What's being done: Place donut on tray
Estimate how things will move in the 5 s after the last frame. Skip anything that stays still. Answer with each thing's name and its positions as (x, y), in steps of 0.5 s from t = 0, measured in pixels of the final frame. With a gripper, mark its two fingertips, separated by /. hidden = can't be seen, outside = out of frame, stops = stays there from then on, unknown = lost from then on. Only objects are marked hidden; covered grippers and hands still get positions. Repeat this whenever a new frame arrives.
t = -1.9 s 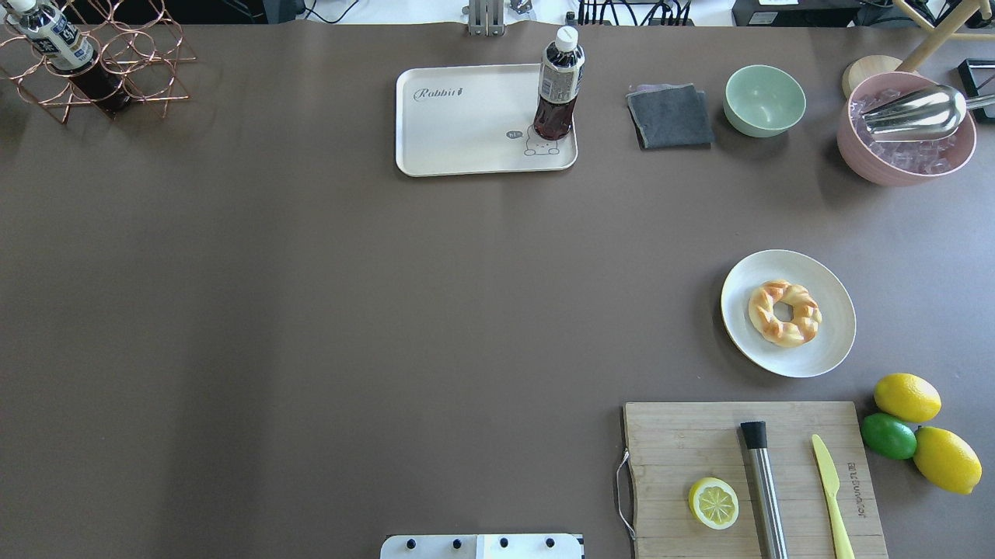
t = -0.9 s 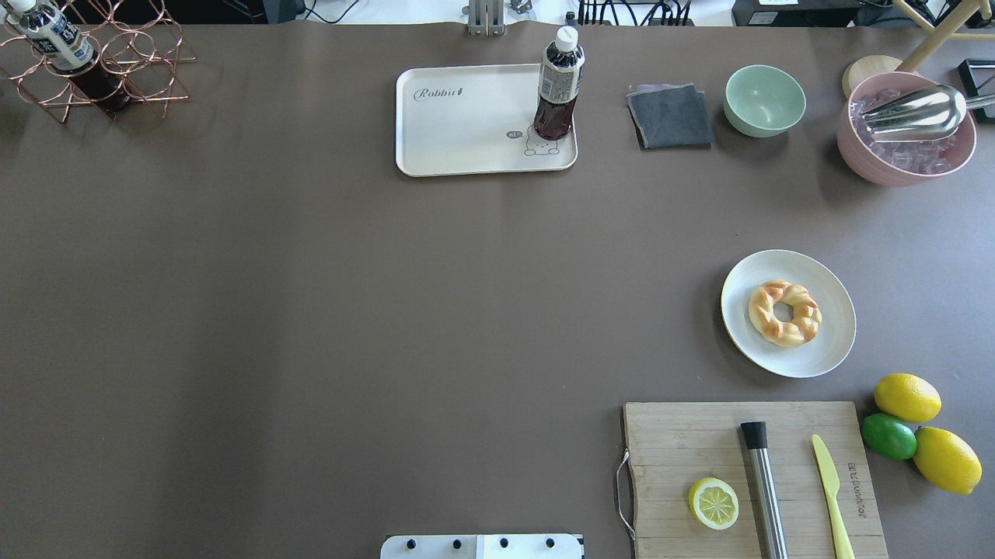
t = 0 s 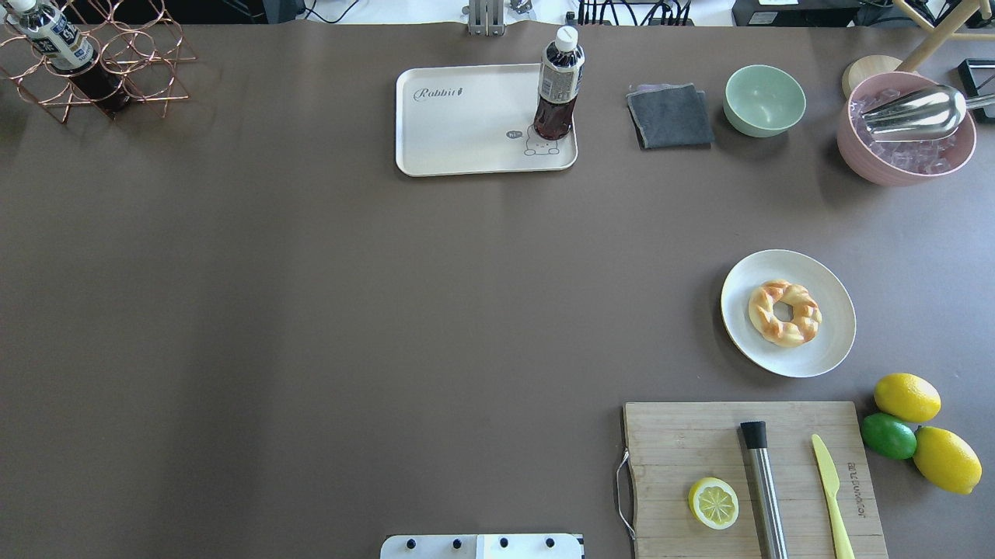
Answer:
white round plate: (788, 314) (788, 314) (788, 314) (788, 314) (788, 314) (788, 314) (788, 314) (784, 313) (780, 312) (719, 294) (641, 270)
golden twisted donut: (785, 314) (785, 314) (785, 314) (785, 314) (785, 314) (785, 314) (784, 314) (780, 313) (775, 312) (716, 294) (640, 270)
robot's right gripper: outside outside outside outside outside (904, 274)/(947, 274) (844, 281)/(885, 281) (821, 301)/(855, 300) (827, 305)/(837, 305) (804, 295)/(807, 295) (725, 265)/(727, 266)

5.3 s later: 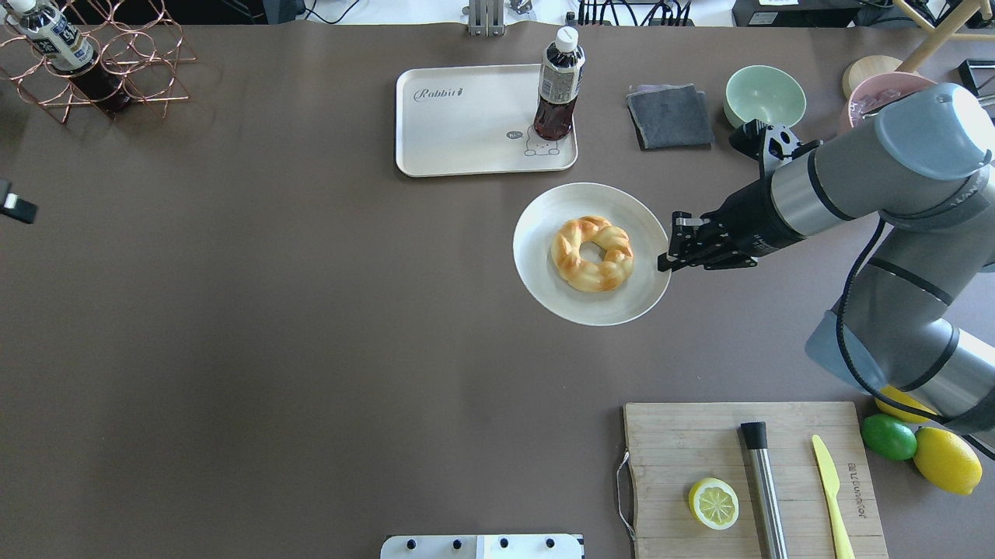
white round plate: (592, 255) (545, 268) (497, 282) (479, 286) (479, 284) (479, 281) (477, 277) (463, 239) (443, 141) (444, 122) (449, 113)
golden twisted donut: (592, 255) (547, 267) (501, 279) (483, 283) (483, 280) (483, 278) (481, 273) (468, 239) (449, 145) (449, 126) (454, 116)
robot's left gripper: outside/(33, 216) (224, 229)/(287, 218) (319, 258)/(383, 244) (351, 276)/(411, 262) (375, 294)/(419, 281) (396, 295)/(409, 292) (401, 294)/(403, 293) (386, 249)/(388, 249) (379, 160)/(382, 159) (388, 137)/(390, 136) (398, 141)/(400, 140)
robot's right gripper: (660, 265)/(663, 266) (589, 272)/(591, 273) (561, 292)/(563, 293) (556, 298)/(558, 299) (556, 294)/(559, 294) (557, 292)/(560, 292) (554, 290)/(564, 293) (565, 263)/(622, 282) (615, 263)/(677, 283) (656, 265)/(717, 280) (726, 263)/(786, 270)

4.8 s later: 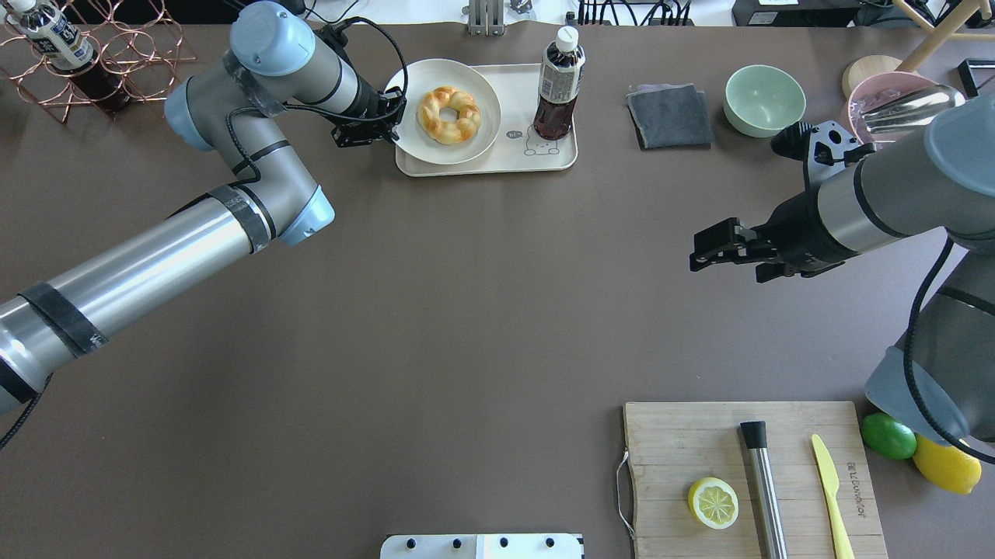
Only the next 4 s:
robot's left gripper: (393, 139)/(394, 138) (405, 140)/(407, 139) (405, 144)/(414, 138) (382, 139)/(415, 118) (237, 140)/(283, 124) outside/(39, 166) outside outside outside
robot's right gripper: (694, 265)/(754, 275) (758, 263)/(818, 268) (787, 269)/(847, 270) (817, 263)/(875, 261) (883, 228)/(939, 223) outside outside outside outside

